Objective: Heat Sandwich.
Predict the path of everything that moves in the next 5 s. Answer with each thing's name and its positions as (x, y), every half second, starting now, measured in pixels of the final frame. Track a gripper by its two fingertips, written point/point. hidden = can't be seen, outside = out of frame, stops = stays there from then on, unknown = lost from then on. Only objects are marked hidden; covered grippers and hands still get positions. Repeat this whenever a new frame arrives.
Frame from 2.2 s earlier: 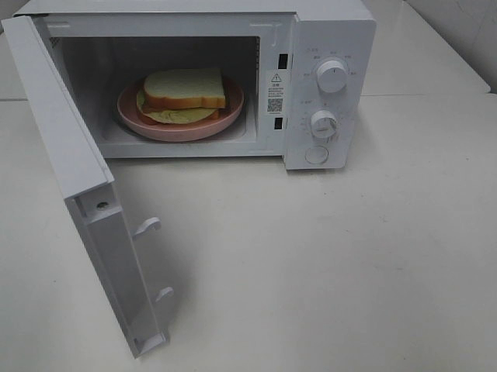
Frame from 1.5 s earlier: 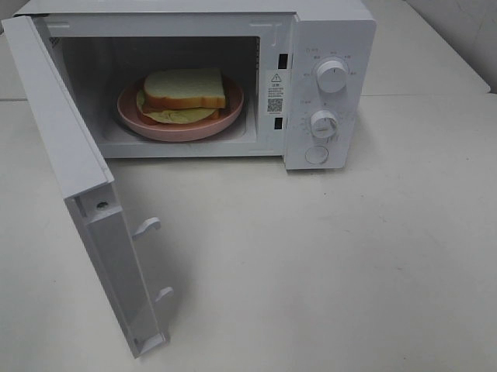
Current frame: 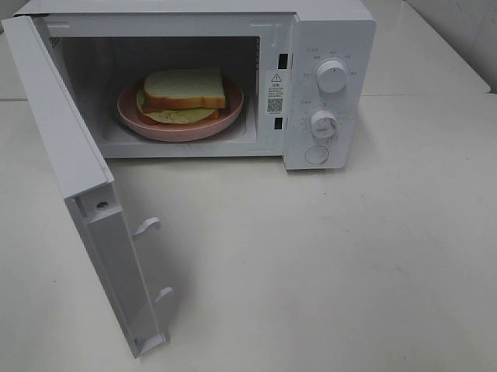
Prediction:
microwave door: (82, 175) (82, 175) (82, 175) (82, 175) (82, 175) (82, 175) (89, 171) (113, 157) (145, 134) (164, 112) (164, 105)
left gripper: outside outside outside outside outside outside (27, 142)/(29, 150) (72, 143)/(75, 151) (106, 118)/(108, 126) (158, 93)/(160, 100) (208, 88)/(211, 94)

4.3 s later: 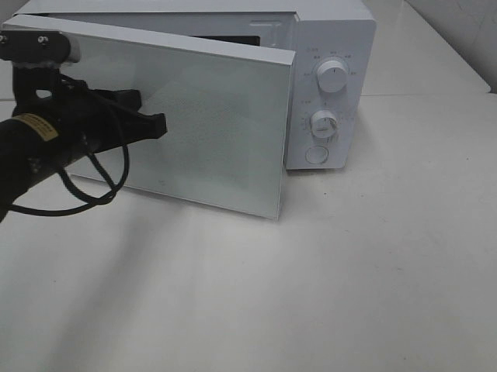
microwave door: (164, 115) (164, 108) (164, 100) stops
left gripper: (137, 95)/(140, 103) (188, 90)/(191, 96) (238, 85)/(241, 90) (256, 84)/(260, 89) (255, 84)/(259, 88) (254, 94)/(258, 99) (279, 162)/(282, 168) (230, 196)/(232, 200) outside outside outside

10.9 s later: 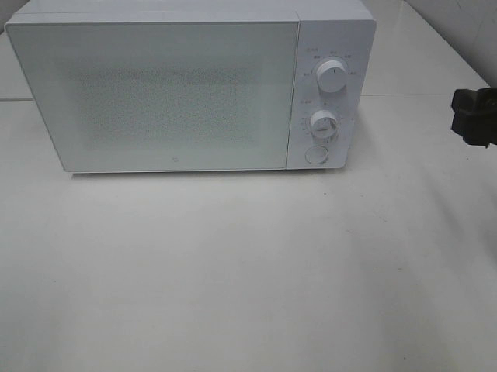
right gripper: (456, 97)/(481, 95) (417, 112)/(452, 112) (371, 127)/(416, 127) (325, 143)/(381, 143) (317, 134)/(371, 135) (310, 126)/(362, 127) (302, 122)/(351, 124) (293, 124)/(342, 126) (302, 123)/(340, 125) (310, 121)/(337, 125) (312, 118)/(336, 129)

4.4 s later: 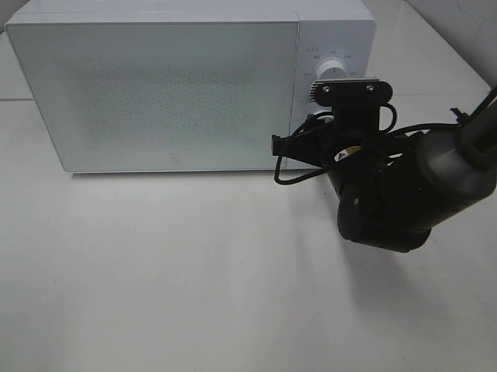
right gripper: (310, 122)/(338, 124) (312, 118)/(336, 128) (315, 115)/(333, 133) (323, 112)/(325, 137) (330, 112)/(319, 138) (331, 112)/(318, 138) (327, 108)/(315, 148) (321, 100)/(309, 168) (315, 105)/(305, 173) (305, 124)/(298, 170) (304, 152)/(301, 179)

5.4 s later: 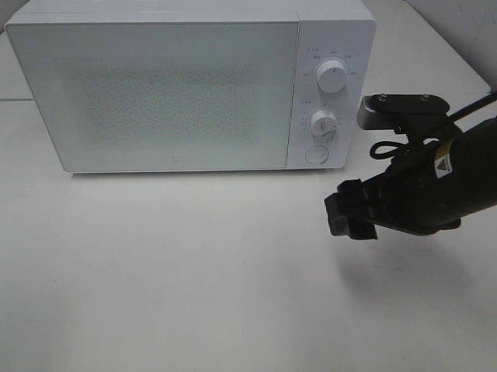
right gripper: (330, 204)/(336, 225) (410, 254)/(415, 266) outside outside outside outside outside outside outside outside (485, 43)/(490, 53)

